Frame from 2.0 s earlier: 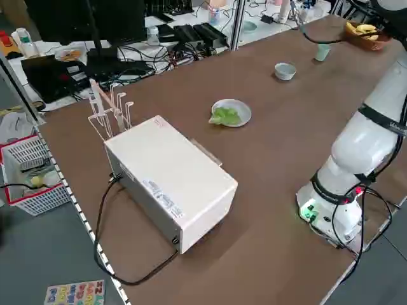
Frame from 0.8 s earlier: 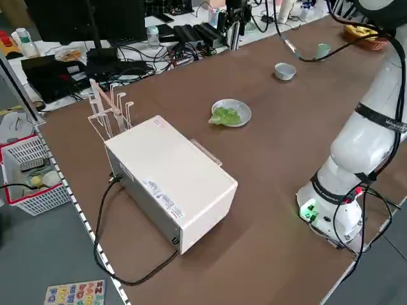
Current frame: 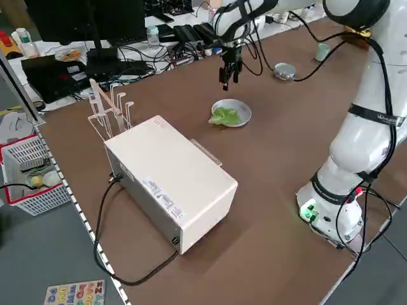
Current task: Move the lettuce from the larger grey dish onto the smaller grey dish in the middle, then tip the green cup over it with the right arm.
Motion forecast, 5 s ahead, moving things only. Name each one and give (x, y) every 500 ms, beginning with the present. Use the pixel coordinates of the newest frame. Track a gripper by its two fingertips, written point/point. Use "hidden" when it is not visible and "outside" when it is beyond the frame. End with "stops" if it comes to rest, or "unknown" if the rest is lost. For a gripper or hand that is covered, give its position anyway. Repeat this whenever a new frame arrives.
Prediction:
green lettuce leaf: (225, 116) (225, 116) (225, 117) (226, 116) (228, 113) (230, 109) (248, 74) (265, 70) (283, 66) stops
black robot gripper: (225, 90)/(236, 83) (222, 99)/(231, 93) (218, 109)/(227, 104) (216, 115)/(224, 111) (221, 108)/(226, 106) (225, 100)/(229, 100) (242, 70)/(245, 69) (262, 66)/(265, 65) (281, 61)/(284, 61) stops

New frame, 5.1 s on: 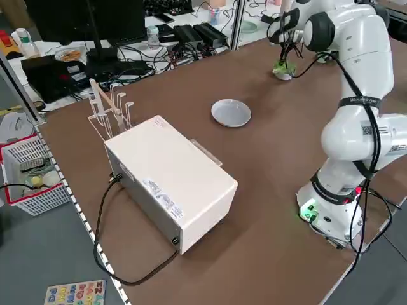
green cup: (322, 52) (322, 52) (318, 47) (313, 41) (308, 40) (305, 44) (301, 47) (300, 48) (302, 49) (302, 50) (302, 52)
black robot gripper: (280, 64)/(284, 64) (279, 63)/(284, 61) (268, 52)/(274, 49) (254, 39)/(260, 35) (259, 38)/(265, 33) (277, 45)/(282, 38) (294, 51)/(299, 44) (302, 54)/(306, 46) (304, 54)/(307, 46) (304, 56)/(307, 47) (304, 58)/(307, 49)

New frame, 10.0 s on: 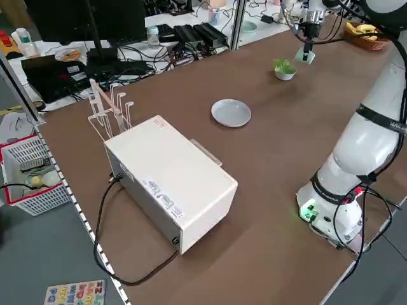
green cup: (305, 56) (305, 55) (306, 55) (307, 54) (309, 52) (312, 45) (316, 39) (323, 37) (337, 40) (350, 44) (353, 50)
black robot gripper: (305, 60)/(307, 51) (305, 59)/(307, 51) (305, 59)/(308, 50) (305, 58)/(309, 50) (309, 55)/(310, 47) (315, 48)/(311, 40) (322, 41)/(312, 34) (331, 39)/(318, 32) (343, 43)/(331, 36) (356, 47)/(343, 41) (358, 54)/(346, 48)

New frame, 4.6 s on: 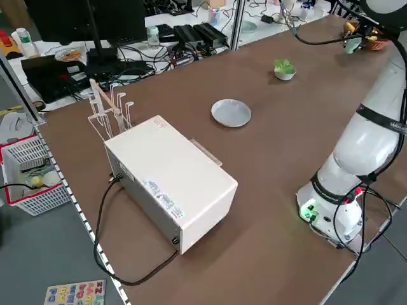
green cup: (353, 44) (352, 51) stops
black robot gripper: (358, 48)/(346, 42) (358, 56)/(345, 50) (358, 59)/(345, 53) (359, 60)/(345, 53) (359, 48)/(346, 40) (358, 35)/(347, 27) (354, 28)/(344, 21) (348, 23)/(340, 19) outside outside outside

